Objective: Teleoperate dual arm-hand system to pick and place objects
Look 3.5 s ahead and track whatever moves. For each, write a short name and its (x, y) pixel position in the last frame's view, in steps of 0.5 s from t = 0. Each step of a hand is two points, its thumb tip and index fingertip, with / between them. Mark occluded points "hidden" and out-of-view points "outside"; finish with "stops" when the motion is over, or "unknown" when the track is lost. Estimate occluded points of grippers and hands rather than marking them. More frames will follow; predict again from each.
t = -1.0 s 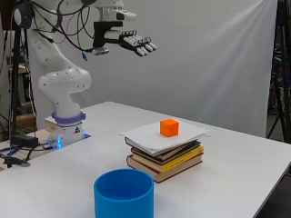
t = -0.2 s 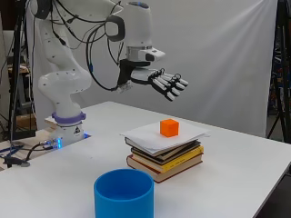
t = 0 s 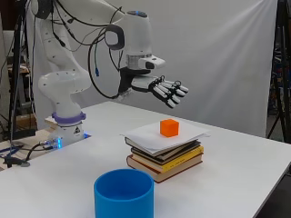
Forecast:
orange cube: (169, 128) (169, 128) (165, 124) (156, 115) (146, 106) (129, 139) (123, 179) (128, 204)
five-fingered robot hand: (167, 94)/(187, 91) (165, 114)/(183, 112) (160, 121)/(175, 119) (149, 113)/(163, 111) (137, 106)/(151, 103) (121, 137)/(131, 139) (119, 133)/(132, 136) (128, 89)/(149, 86)

